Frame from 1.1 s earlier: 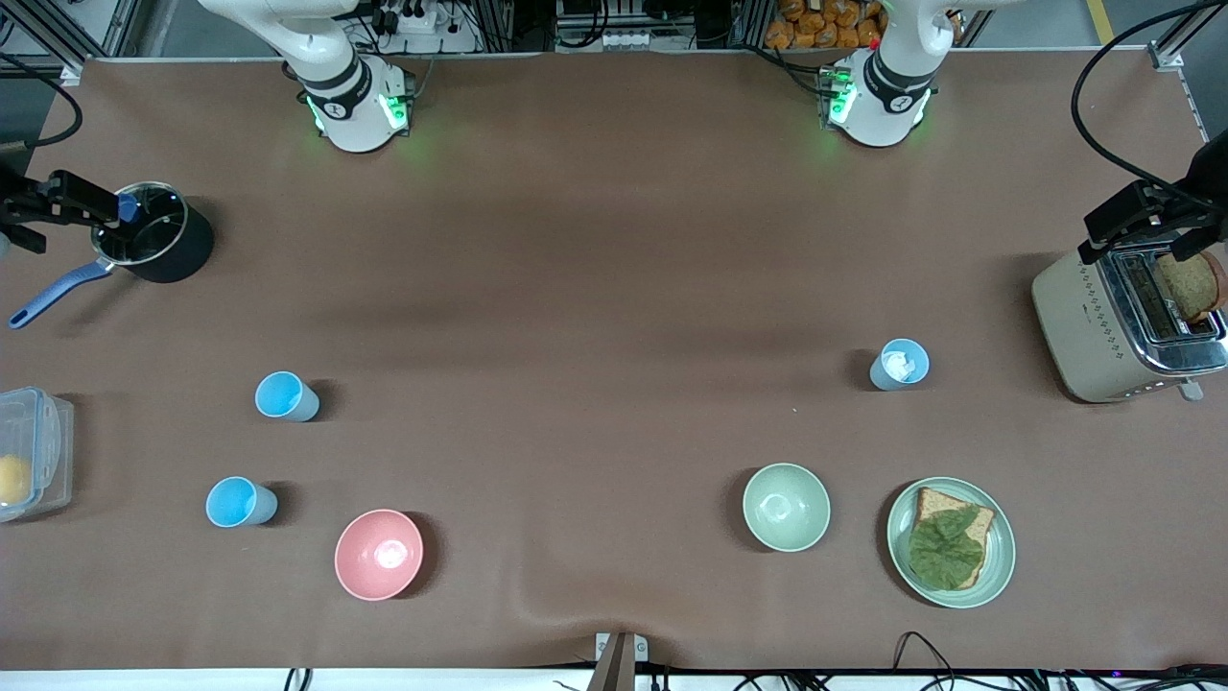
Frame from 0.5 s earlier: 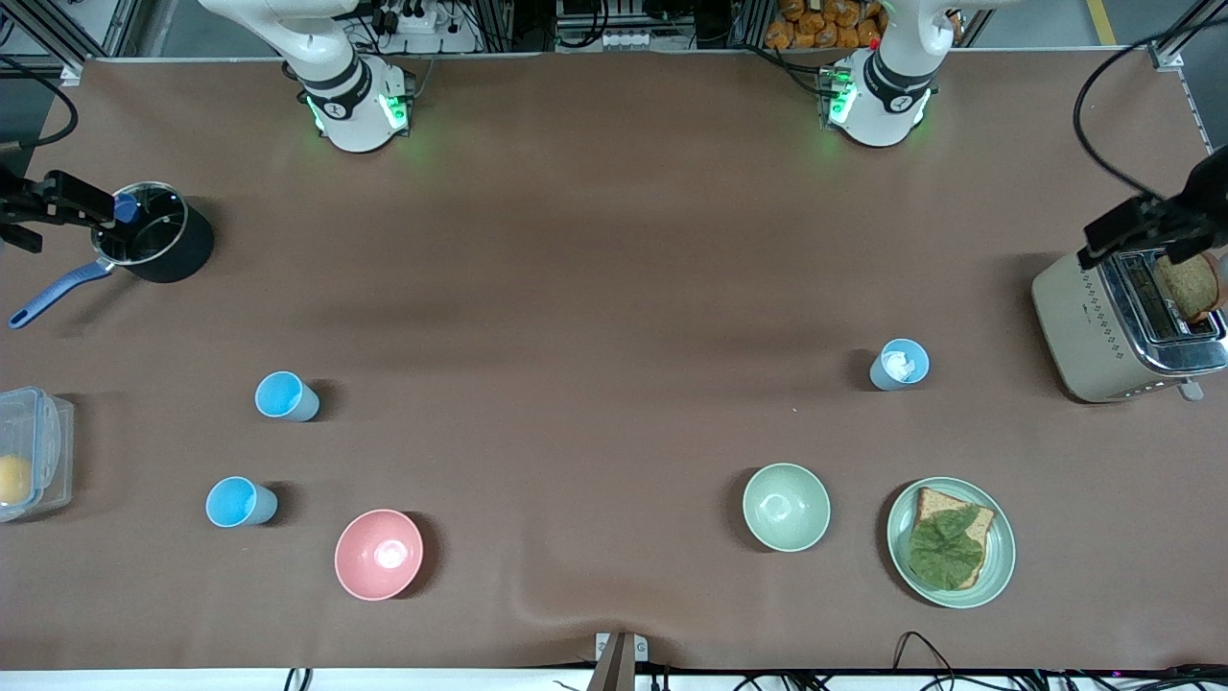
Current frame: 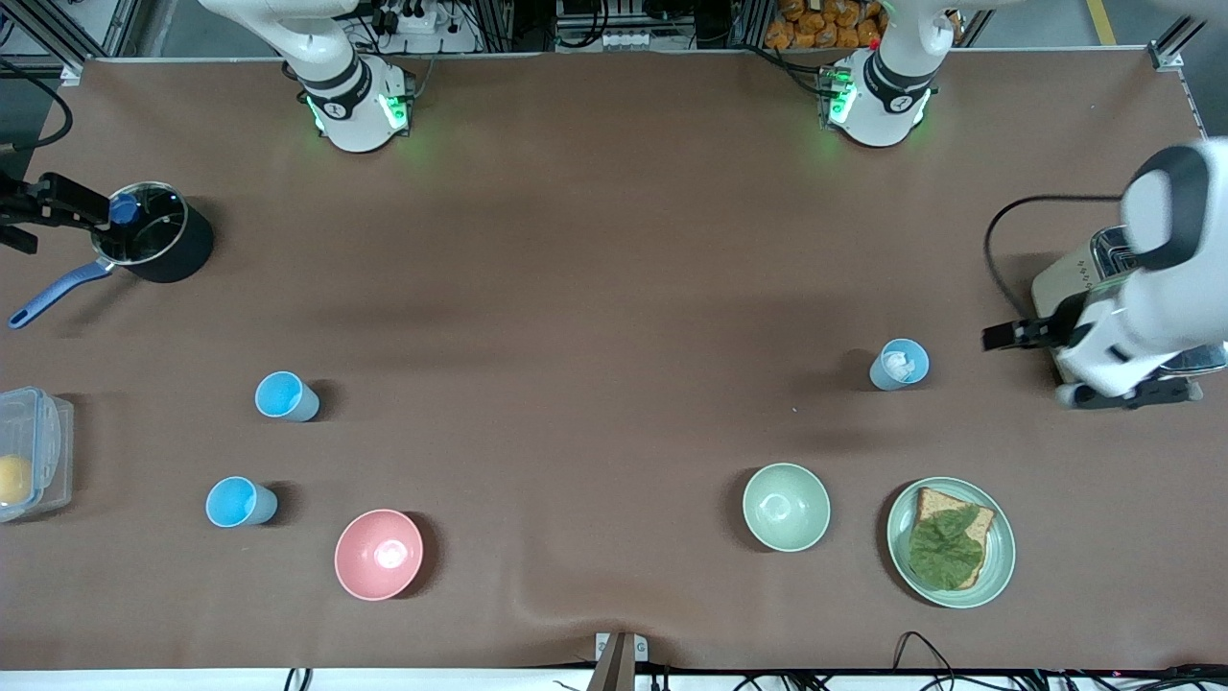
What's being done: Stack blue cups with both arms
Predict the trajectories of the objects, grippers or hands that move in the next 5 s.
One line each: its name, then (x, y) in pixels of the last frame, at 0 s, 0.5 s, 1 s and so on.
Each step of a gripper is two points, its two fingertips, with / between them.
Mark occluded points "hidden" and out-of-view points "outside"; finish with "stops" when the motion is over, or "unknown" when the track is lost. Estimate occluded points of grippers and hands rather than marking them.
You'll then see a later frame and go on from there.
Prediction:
pale blue cup with white inside: (898, 365) (898, 365) (898, 365) (894, 366) (806, 365) (705, 350) (620, 328) (572, 311) stops
blue cup: (286, 397) (286, 397) (286, 397) (286, 397) (286, 397) (286, 397) (286, 397) (286, 397) (282, 396) (334, 398) (425, 357)
robot's left gripper: (986, 345)/(1050, 340) (932, 363)/(986, 359) (910, 364)/(960, 361) (912, 364)/(932, 363) (850, 372)/(852, 372) (684, 346)/(685, 345) (622, 330)/(623, 330) (582, 307)/(596, 305) (608, 361)/(664, 344) (838, 344)/(903, 316) (981, 294)/(1056, 270)
robot's right gripper: (39, 245)/(117, 235) (18, 254)/(94, 248) (34, 282)/(100, 283) (63, 330)/(121, 335) (108, 361)/(167, 360) (186, 388)/(240, 384) (215, 393)/(266, 390) (234, 401)/(278, 397) (258, 404)/(263, 403) (315, 400)/(316, 400) (431, 357)/(433, 357)

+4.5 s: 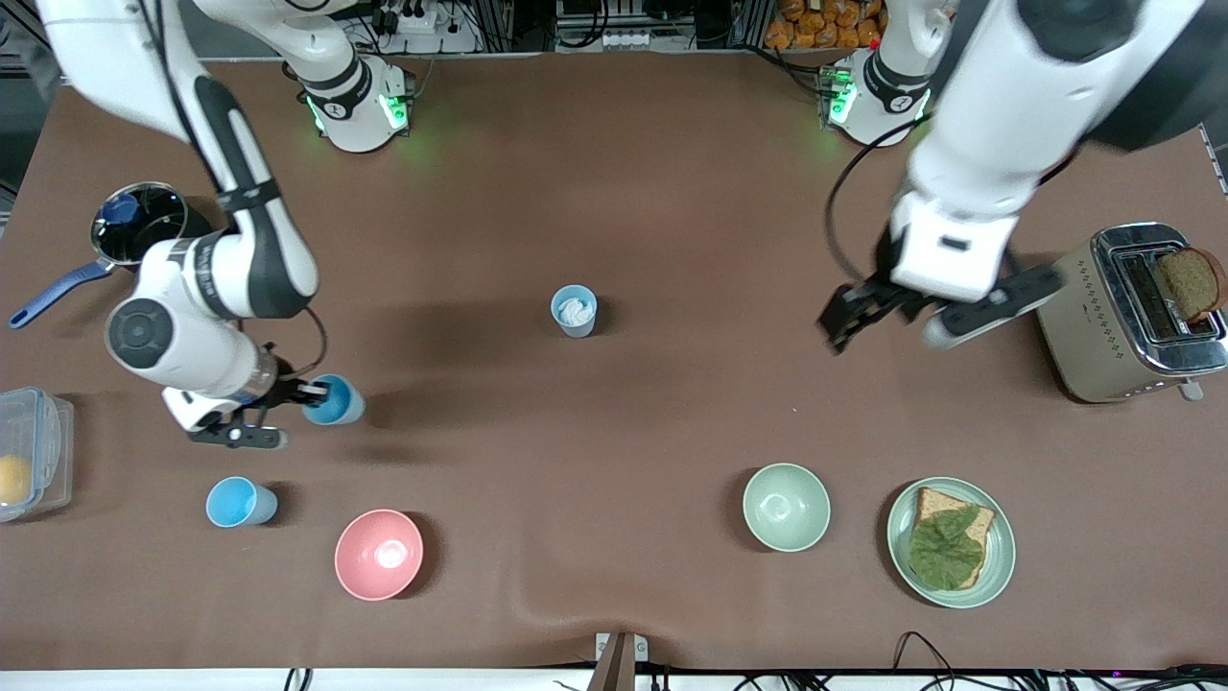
blue cup: (332, 399) (422, 358) (513, 317) (572, 290) (578, 289) (575, 298) stops
robot's left gripper: (834, 347)/(898, 318) (977, 294)/(1053, 270) (1055, 295)/(1133, 272) (1058, 296)/(1136, 272) (1056, 296)/(1133, 273) (1056, 296)/(1133, 273) (1056, 296)/(1133, 273) (1043, 293)/(1122, 272) (1030, 288)/(1110, 268) stops
robot's right gripper: (312, 401)/(314, 401) (426, 359)/(428, 359) (527, 307)/(529, 307) (558, 282)/(560, 282) (558, 284)/(560, 284) (548, 289)/(558, 292) (436, 312)/(487, 323) (269, 296)/(329, 305) (139, 236)/(207, 232) (115, 212)/(187, 206) (114, 214)/(187, 209)

